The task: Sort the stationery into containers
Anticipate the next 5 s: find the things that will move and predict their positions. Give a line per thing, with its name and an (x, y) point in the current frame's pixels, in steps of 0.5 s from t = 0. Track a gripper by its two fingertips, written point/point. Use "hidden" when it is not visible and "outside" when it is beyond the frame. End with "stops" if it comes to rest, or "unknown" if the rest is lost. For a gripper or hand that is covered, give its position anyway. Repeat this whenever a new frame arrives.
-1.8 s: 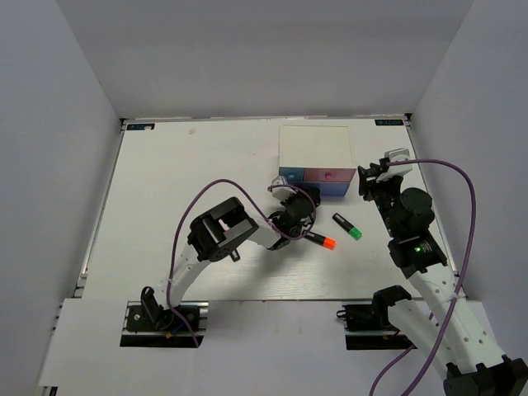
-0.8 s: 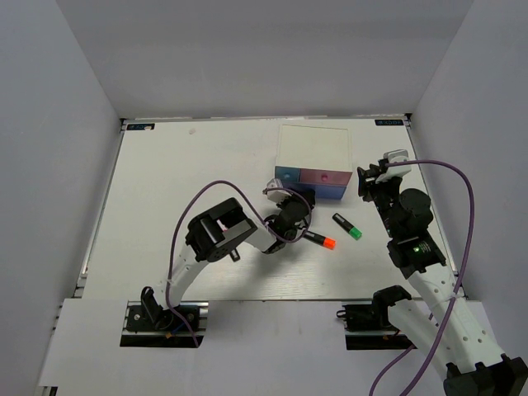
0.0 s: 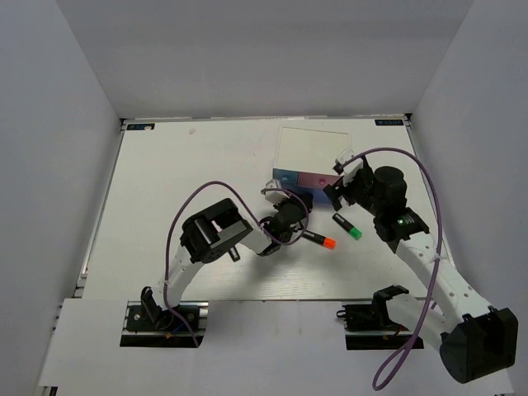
robot's left gripper: (307, 197)/(311, 195) (307, 199)/(311, 197) (307, 200)/(311, 198) (305, 204)/(309, 202) (307, 208)/(311, 207) (301, 208)/(314, 203) (293, 210)/(293, 210) (236, 207)/(263, 208) (231, 207)/(259, 216) (226, 208)/(253, 220) (223, 207)/(251, 219)
robot's right gripper: (324, 188)/(345, 168) (321, 183)/(332, 165) (323, 179)/(330, 168) (324, 174)/(330, 164) (324, 171)/(334, 159) (328, 176)/(344, 156) (340, 199)/(341, 198) (340, 241)/(349, 222) (343, 239)/(355, 223) (346, 231)/(355, 222) (344, 245)/(347, 238)

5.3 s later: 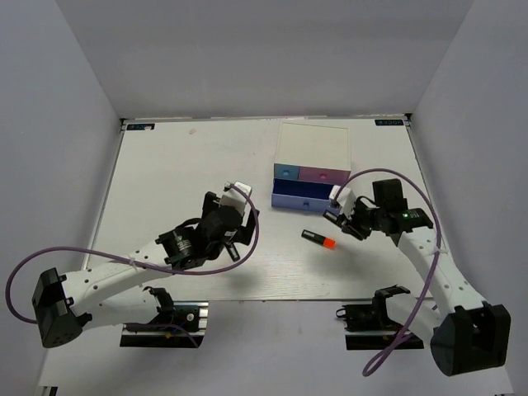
green-capped black highlighter: (338, 222) (323, 190) hidden hidden hidden hidden hidden hidden hidden hidden hidden
pink-capped black highlighter: (230, 246) (230, 246) (230, 246) (230, 246) (230, 246) (230, 246) (230, 246) (230, 246) (242, 235) (267, 212) (290, 199)
robot's left gripper: (222, 211)/(249, 222) (220, 213)/(247, 224) (220, 214)/(247, 225) (220, 214)/(247, 225) (219, 226)/(247, 231) (221, 239)/(245, 236) (219, 236)/(238, 230) (220, 243)/(235, 237) (228, 239)/(236, 237) (270, 202)/(277, 207) (293, 191)/(296, 199)
robot's right gripper: (342, 229)/(345, 222) (325, 190)/(328, 183) (322, 184)/(324, 176) (320, 189)/(324, 176) (324, 192)/(324, 192) (321, 209)/(334, 188) (326, 210)/(343, 187) (327, 211)/(345, 188) stops

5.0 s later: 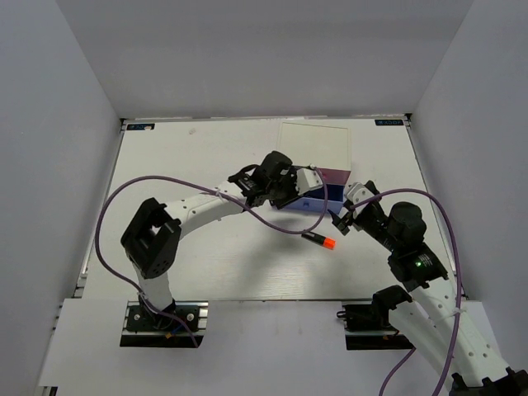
orange-capped black highlighter: (318, 239) (318, 239) (318, 239) (318, 239) (318, 239) (318, 239) (318, 239) (314, 229) (309, 193) hidden hidden
robot's left gripper: (292, 191)/(295, 199) (305, 175)/(307, 184) (305, 176)/(309, 192) (298, 161)/(306, 173) (233, 192)/(258, 206) (230, 197)/(256, 209) stops
robot's right gripper: (328, 208)/(348, 186) (329, 208)/(349, 185) (329, 208)/(349, 186) (334, 203)/(337, 199) (312, 230)/(323, 207) (312, 238)/(322, 218) (314, 243)/(321, 226) (310, 232)/(312, 226) (304, 190)/(306, 183) (304, 179)/(307, 171) (302, 185)/(304, 177)

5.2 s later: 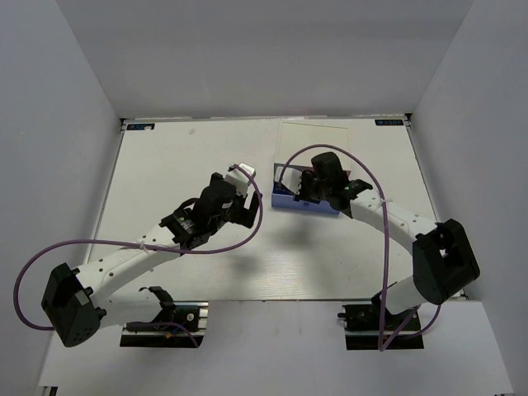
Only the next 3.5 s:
wide blue drawer: (308, 196) (308, 192) (309, 186) (309, 181) stops
robot's right gripper: (300, 189)/(300, 189) (300, 203)/(300, 203) (306, 187)/(306, 187) (304, 189)/(304, 189) (316, 194)/(316, 194) (330, 187)/(330, 187) (339, 180)/(339, 180) (336, 182)/(337, 180)

